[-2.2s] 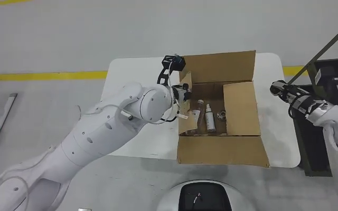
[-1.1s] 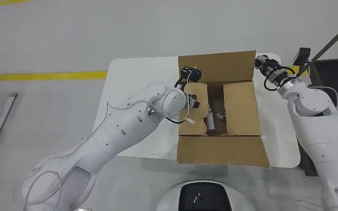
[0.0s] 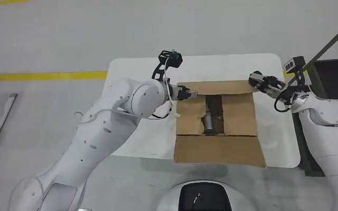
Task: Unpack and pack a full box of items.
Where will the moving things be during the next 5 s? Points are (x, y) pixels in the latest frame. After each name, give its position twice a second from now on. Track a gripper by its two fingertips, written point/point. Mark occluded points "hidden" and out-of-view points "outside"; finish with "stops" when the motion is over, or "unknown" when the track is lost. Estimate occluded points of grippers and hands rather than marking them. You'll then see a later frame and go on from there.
brown cardboard box: (218, 118) (218, 118) (216, 119) (216, 119) (216, 119) (215, 119) (217, 118) (217, 116) (217, 113) stops
robot's left gripper: (166, 84)/(199, 95) (160, 85)/(193, 93) (163, 73)/(196, 93) (163, 73)/(192, 103) (158, 75)/(171, 115) (155, 124)/(162, 160) (172, 125)/(177, 161) (177, 110)/(185, 146) (175, 96)/(188, 130) (176, 94)/(189, 126) (151, 93)/(171, 122)
robot's right gripper: (249, 75)/(249, 75) (239, 94)/(239, 94) (239, 94)/(239, 94) (237, 94)/(237, 94) (238, 96)/(238, 96) (236, 98)/(236, 98) (235, 98)/(235, 98) (235, 97)/(235, 97) (249, 75)/(249, 75) (227, 97)/(227, 97) (225, 96)/(225, 96)

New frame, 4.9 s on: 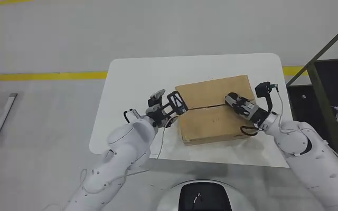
clear packing tape strip: (173, 112) (173, 112) (173, 112) (175, 112) (175, 111) (174, 110) (174, 109) (175, 106) (178, 101) stops
robot's left gripper: (158, 89)/(177, 119) (157, 106)/(178, 130) (158, 106)/(180, 130) (164, 100)/(186, 122) (161, 98)/(175, 108) (155, 97)/(175, 109) (170, 104)/(170, 104) (174, 101)/(177, 103) (163, 86)/(184, 103) (172, 76)/(194, 97) (187, 71)/(210, 98)
robot's right gripper: (225, 97)/(225, 97) (224, 95)/(224, 95) (225, 95)/(225, 95) (224, 96)/(224, 96) (222, 96)/(222, 96) (221, 96)/(221, 96) (221, 96)/(221, 96) (220, 96)/(220, 96) (219, 96)/(219, 96) (219, 95)/(219, 95) (233, 87)/(233, 87)

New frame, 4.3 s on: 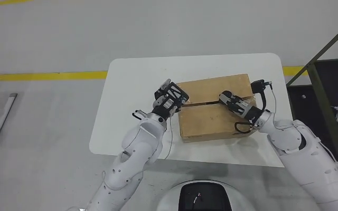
robot's left gripper: (165, 79)/(186, 98) (185, 75)/(205, 98) (166, 74)/(197, 98) (120, 95)/(155, 106) stops
robot's right gripper: (219, 95)/(219, 95) (225, 92)/(225, 92) (230, 87)/(235, 84) (220, 98)/(228, 87) (210, 113)/(226, 79) (195, 106)/(201, 82) (189, 105)/(191, 88) (187, 103)/(189, 87) (189, 102)/(192, 84) (184, 106)/(184, 88) (181, 100)/(182, 88)

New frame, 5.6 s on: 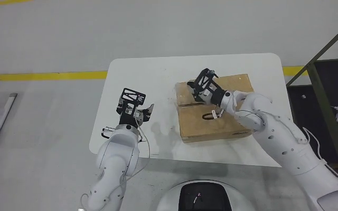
brown cardboard box: (217, 109) (217, 109) (217, 109) (217, 109) (218, 109) (219, 109) (222, 109) stops
clear packing tape strip: (182, 93) (186, 91) (189, 90) (193, 93) (197, 97) (199, 99) (201, 100) (202, 101) (204, 101) stops
robot's left gripper: (120, 95)/(155, 106) (120, 95)/(155, 106) (120, 95)/(155, 106) (120, 95)/(155, 106) (120, 95)/(155, 107) (131, 92)/(154, 101) (152, 93)/(153, 93) (134, 89)/(167, 103) (152, 85)/(177, 97) (184, 95)/(184, 95) (177, 93)/(177, 93)
robot's right gripper: (187, 85)/(188, 85) (193, 83)/(194, 83) (198, 83)/(198, 83) (207, 90)/(207, 90) (213, 93)/(213, 93) (215, 96)/(216, 96) (219, 96)/(219, 96) (218, 97)/(218, 97) (222, 98)/(223, 98) (223, 98)/(224, 98) (222, 95)/(232, 99)

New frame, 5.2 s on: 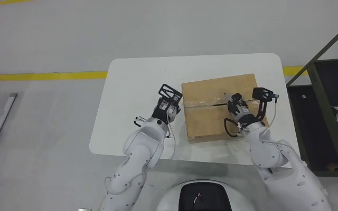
clear packing tape strip: (207, 101) (207, 102) (206, 102) (206, 102) (206, 102) (206, 102) (206, 102) (206, 102) (207, 100) (210, 98) (215, 101)
robot's left gripper: (176, 93)/(177, 93) (176, 94)/(177, 94) (175, 93)/(175, 94) (159, 88)/(189, 105) (155, 87)/(187, 104) (145, 87)/(179, 100) (145, 87)/(179, 100) (145, 87)/(179, 100) (145, 87)/(179, 100) (147, 88)/(181, 101) (156, 86)/(189, 102)
robot's right gripper: (224, 94)/(235, 98) (227, 95)/(239, 98) (217, 96)/(244, 96) (227, 91)/(256, 88) (230, 86)/(261, 81) (218, 84)/(244, 71) (211, 89)/(230, 74) (213, 88)/(221, 83) (220, 81)/(220, 81) (229, 76)/(230, 76) (236, 88)/(236, 88)

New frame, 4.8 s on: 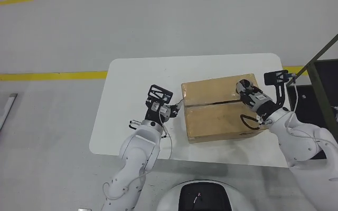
clear packing tape strip: (214, 101) (217, 102) (218, 103) (218, 103) (218, 103) (220, 103) (222, 104) (223, 104) stops
robot's left gripper: (152, 87)/(185, 102) (166, 85)/(193, 100) (195, 94)/(195, 95) (200, 97)/(200, 97) (202, 98)/(202, 98) (202, 102)/(202, 102) (203, 102)/(203, 102) (193, 94)/(214, 113) (191, 91)/(217, 115) (187, 90)/(215, 114) (184, 90)/(213, 114)
robot's right gripper: (237, 84)/(237, 84) (240, 87)/(240, 87) (240, 88)/(241, 88) (242, 88)/(242, 88) (240, 89)/(240, 89) (239, 89)/(240, 89) (243, 91)/(251, 90) (261, 91)/(262, 91) (263, 90)/(268, 92) (263, 94)/(270, 102) (267, 89)/(258, 113)

